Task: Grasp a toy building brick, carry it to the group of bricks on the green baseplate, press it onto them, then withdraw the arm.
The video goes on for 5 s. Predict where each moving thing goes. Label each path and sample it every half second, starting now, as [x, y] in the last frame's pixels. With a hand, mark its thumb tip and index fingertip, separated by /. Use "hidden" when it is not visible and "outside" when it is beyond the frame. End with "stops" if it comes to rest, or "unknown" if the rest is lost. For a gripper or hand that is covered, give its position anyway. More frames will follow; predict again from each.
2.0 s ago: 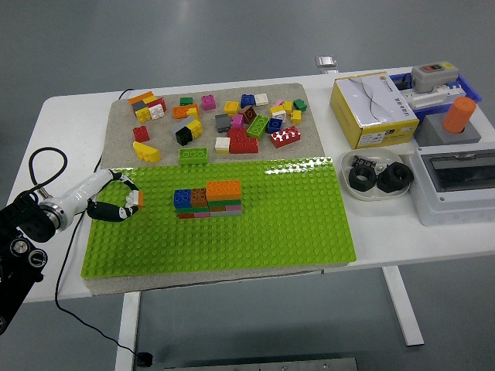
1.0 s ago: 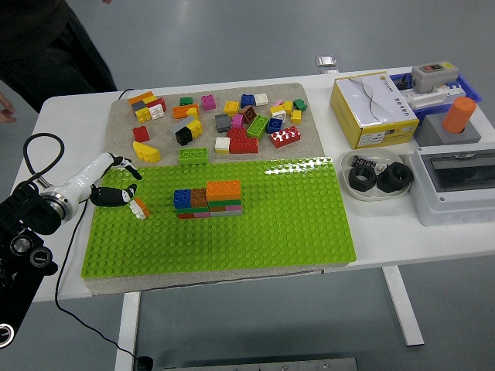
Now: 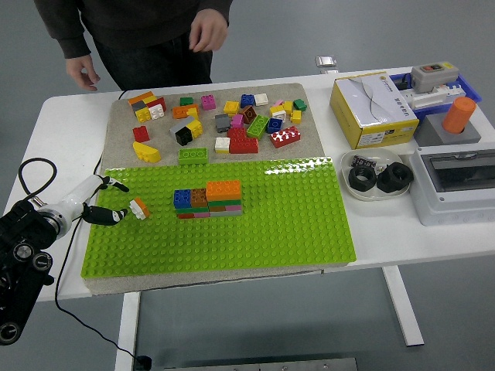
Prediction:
white and orange toy brick: [139, 209] [148, 206] [137, 203] [127, 212] [131, 203] [134, 187] hidden [132, 206] stops
white and black robot hand: [126, 211]/[128, 191] [144, 196]/[144, 174] [124, 188]/[126, 170] [101, 187]/[103, 171] [99, 191]/[101, 175] [95, 192]/[99, 176] [102, 196]/[107, 180] [111, 203]/[117, 185] [126, 212]/[133, 190] [129, 217]/[137, 189] [127, 216]/[134, 192]
human hand on the left: [98, 80]/[96, 90] [101, 55]/[97, 63] [111, 52]/[108, 61] [112, 46]/[112, 54] [114, 45]/[113, 53] [116, 48]/[115, 55] [115, 49]/[114, 57] [127, 68]/[125, 76] [141, 97]/[135, 105] [138, 116]/[130, 130] [140, 122]/[136, 140]
human hand on the right: [191, 46]/[196, 50] [144, 198]/[154, 213] [136, 195]/[145, 211] [120, 198]/[128, 208] [118, 194]/[124, 207] [127, 183]/[130, 189] [136, 185]/[136, 194] [213, 91]/[216, 97] [266, 39]/[269, 43] [257, 43]/[257, 49] [258, 45]/[260, 52]

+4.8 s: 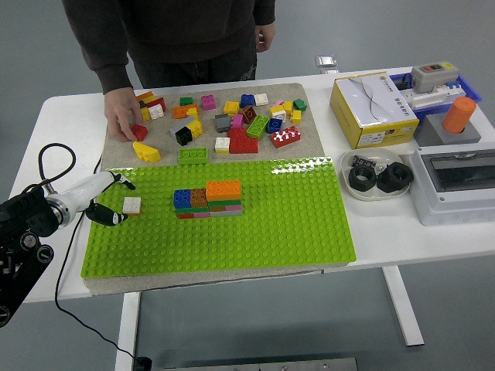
white and orange toy brick: [132, 206] [133, 206] [134, 206] [134, 206] [132, 205] [132, 201] [152, 200] [174, 198] [187, 194] [193, 190] [192, 189]
small red toy brick: [138, 133] [137, 132] [137, 131] [137, 131] [136, 131] [136, 131] hidden [125, 206] stops
white and black robot hand: [127, 216]/[135, 189] [127, 215]/[134, 195] [130, 215]/[136, 197] [131, 215]/[136, 197] [130, 214]/[134, 196] [130, 210]/[135, 192] [148, 209]/[155, 190] [170, 207]/[178, 188] [183, 203]/[189, 184] [189, 199]/[195, 180] [189, 198]/[194, 180]
human hand on the left: [141, 122]/[135, 140] [140, 122]/[136, 139] [139, 122]/[136, 139] [139, 122]/[136, 139] [139, 122]/[135, 139] [139, 122]/[134, 139] [122, 155]/[118, 174] [111, 170]/[98, 181] outside outside outside
human hand on the right: [258, 43]/[259, 50] [260, 49]/[260, 56] [262, 53]/[261, 60] [262, 54]/[261, 61] [274, 62]/[276, 65] [277, 62]/[281, 63] [268, 51]/[273, 53] [260, 40]/[261, 44] [202, 50]/[197, 56] [90, 75]/[81, 84] outside

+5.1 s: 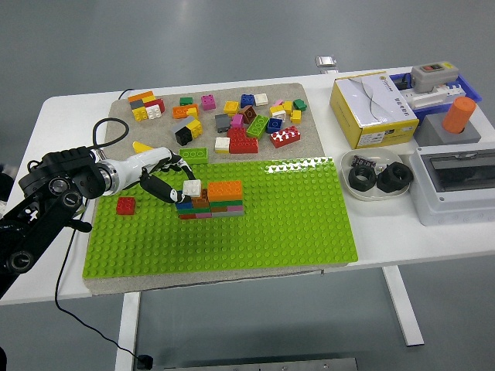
white and black robot hand: [189, 199]/[194, 180] [196, 199]/[201, 180] [196, 198]/[202, 180] [196, 199]/[202, 181] [196, 200]/[201, 182] [197, 200]/[202, 182] [198, 198]/[205, 179] [198, 198]/[206, 178] [197, 198]/[207, 176] [191, 197]/[202, 170] [181, 189]/[190, 160]

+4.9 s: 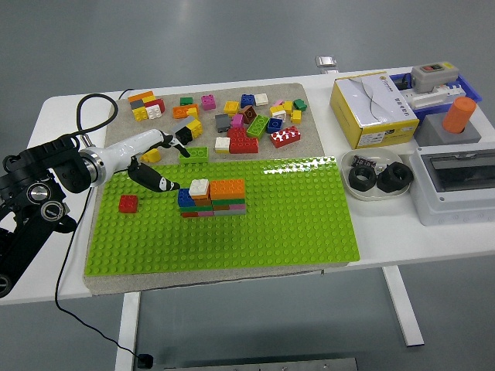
white and black robot hand: [179, 186]/[189, 156] [190, 201]/[196, 174] [198, 210]/[202, 187] [202, 211]/[206, 188] [204, 210]/[208, 187] [198, 201]/[196, 175] [211, 192]/[197, 174] [220, 188]/[202, 181] [220, 192]/[203, 185] [220, 197]/[204, 187] [220, 200]/[205, 188]

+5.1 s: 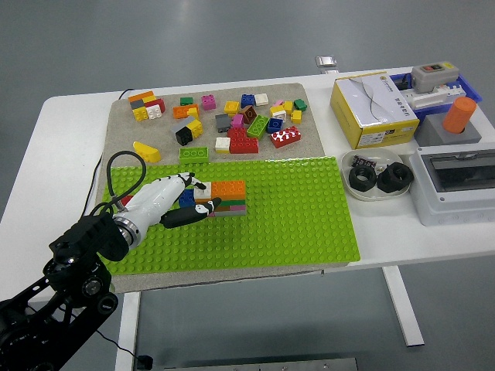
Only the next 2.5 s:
white and black robot hand: [220, 200]/[205, 188] [214, 193]/[200, 181] [167, 161]/[156, 146] [105, 156]/[95, 126] [79, 179]/[68, 145] [88, 192]/[77, 159]

